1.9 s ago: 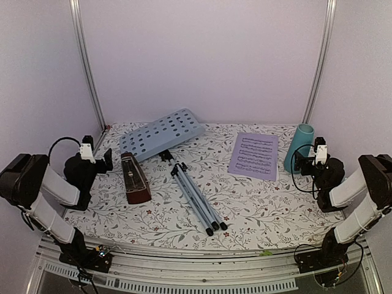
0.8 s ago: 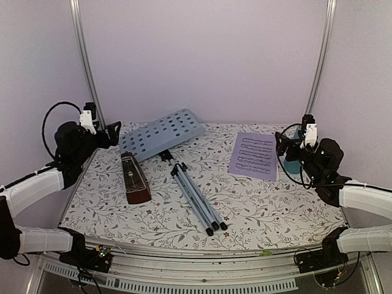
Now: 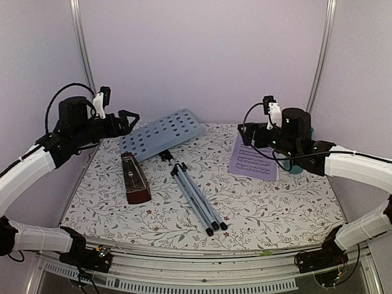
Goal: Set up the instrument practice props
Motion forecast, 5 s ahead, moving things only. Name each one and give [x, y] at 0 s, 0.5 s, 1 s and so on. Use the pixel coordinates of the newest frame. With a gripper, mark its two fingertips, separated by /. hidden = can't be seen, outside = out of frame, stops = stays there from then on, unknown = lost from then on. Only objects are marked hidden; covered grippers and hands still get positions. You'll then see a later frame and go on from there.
light blue music stand: [173, 164] [173, 164] [173, 164] [173, 164] [173, 164] [173, 163] [182, 166] [190, 157] [190, 136] [190, 114] [186, 99]
robot's left gripper: [120, 120]/[139, 117] [140, 135]/[159, 132] [137, 133]/[155, 129] [136, 130]/[154, 125] [136, 126]/[154, 120] [138, 124]/[156, 118] [145, 123]/[162, 117] [154, 117]/[168, 114] [157, 124]/[167, 122] [153, 117]/[159, 115] [162, 102]/[168, 98]
robot's right gripper: [238, 128]/[260, 126] [186, 171]/[206, 163] [180, 189]/[198, 179] [180, 190]/[199, 179] [181, 191]/[194, 184] [184, 188]/[193, 183] [194, 188]/[204, 184] [199, 179]/[209, 178] [199, 158]/[209, 158] [197, 137]/[205, 139] [192, 131]/[195, 134]

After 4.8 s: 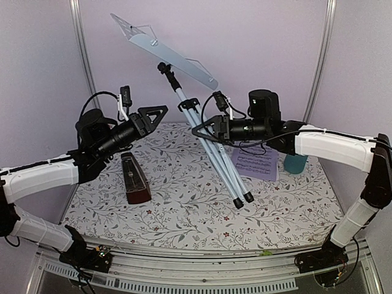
light blue music stand: [187, 101] [185, 95] [181, 92] [177, 96] [181, 94] [194, 94] [211, 95] [217, 94] [216, 91] [212, 90] [219, 90]
robot's left gripper: [160, 113]/[166, 108] [165, 101]/[170, 97] [166, 94]/[169, 91] [168, 83]/[171, 80] [176, 79]/[177, 78] [189, 103]/[193, 103] [206, 102]/[211, 103] [207, 96]/[212, 97] [207, 92]/[212, 93] [200, 91]/[204, 93] [210, 96]/[215, 99]
robot's right gripper: [193, 130]/[198, 133] [192, 127]/[192, 130] [194, 126]/[191, 129] [192, 134]/[189, 136] [191, 136]/[189, 135] [204, 129]/[217, 122] [198, 170]/[213, 161] [195, 183]/[211, 174] [196, 195]/[209, 188] [204, 185]/[208, 183] [212, 189]/[214, 188]

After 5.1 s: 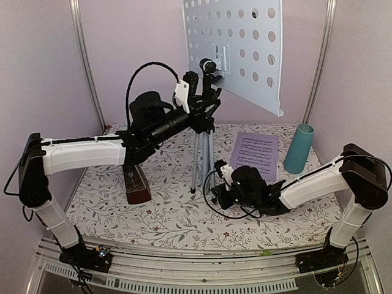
robot's right gripper: [214, 190]/[216, 189] [215, 204]/[229, 196] [204, 189]/[217, 180] [204, 187]/[216, 179] [206, 182]/[219, 175] [205, 182]/[218, 175] [205, 186]/[223, 175] [203, 185]/[217, 174] [206, 182]/[208, 180] [213, 187]/[216, 185] [221, 193]/[223, 192]

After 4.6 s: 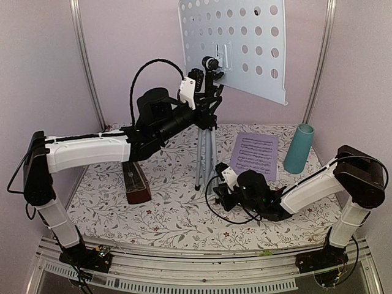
light blue music stand: [225, 86] [229, 87] [233, 89] [233, 90] [230, 90] [230, 90] [229, 90] [229, 90] [226, 89] stops
robot's left gripper: [213, 96]/[218, 98] [220, 97]/[225, 99] [222, 100]/[228, 104] [222, 101]/[227, 105] [215, 104]/[221, 108] [212, 104]/[218, 107] [212, 104]/[217, 108] [212, 104]/[217, 108] [210, 103]/[216, 107] [213, 104]/[218, 108] [211, 109]/[220, 117]
robot's right gripper: [215, 189]/[217, 187] [223, 196]/[225, 194] [224, 199]/[226, 198] [223, 200]/[226, 198] [222, 201]/[224, 199] [224, 212]/[239, 202] [205, 177]/[224, 164] [204, 164]/[217, 156] [204, 162]/[206, 161] [208, 166]/[210, 164] [207, 165]/[209, 163]

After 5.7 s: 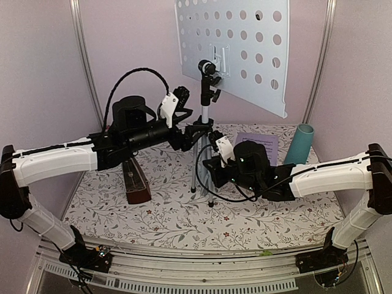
light blue music stand: [224, 89] [224, 89] [225, 89] [225, 89] [228, 89] [228, 91] [225, 93] [220, 96] [217, 99] [219, 101] [219, 102]
robot's left gripper: [192, 113]/[207, 128] [180, 132]/[189, 149] [196, 142]/[200, 154] [200, 151]/[201, 156] [199, 150]/[200, 153] [196, 153]/[197, 156] [188, 160]/[188, 162] [181, 166]/[182, 169] [175, 172]/[176, 174] [172, 176]/[173, 179] [171, 178]/[171, 181]
robot's right gripper: [205, 165]/[207, 163] [205, 165]/[207, 164] [206, 165]/[209, 164] [206, 165]/[208, 163] [209, 165]/[211, 164] [210, 169]/[213, 168] [208, 177]/[210, 176] [205, 185]/[207, 183] [204, 191]/[206, 189] [205, 196]/[207, 194] [206, 197]/[207, 195]

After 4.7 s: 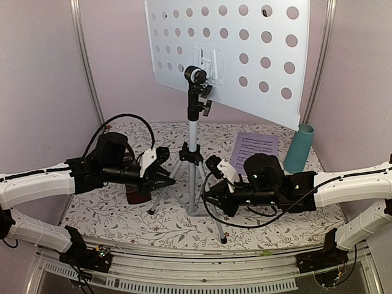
robot's left gripper: [172, 177]/[172, 180] [170, 178]/[170, 181] [169, 179]/[169, 182] [164, 176]/[166, 182] [151, 153]/[158, 163] [180, 124]/[191, 138] [196, 123]/[202, 131] [202, 127]/[204, 131] stops
robot's right gripper: [206, 197]/[208, 195] [205, 198]/[207, 196] [205, 198]/[207, 196] [205, 198]/[206, 196] [204, 196]/[206, 194] [203, 196]/[205, 194] [203, 196]/[205, 194] [205, 204]/[213, 196] [218, 215]/[232, 202] [214, 229]/[227, 218] [211, 229]/[222, 221]

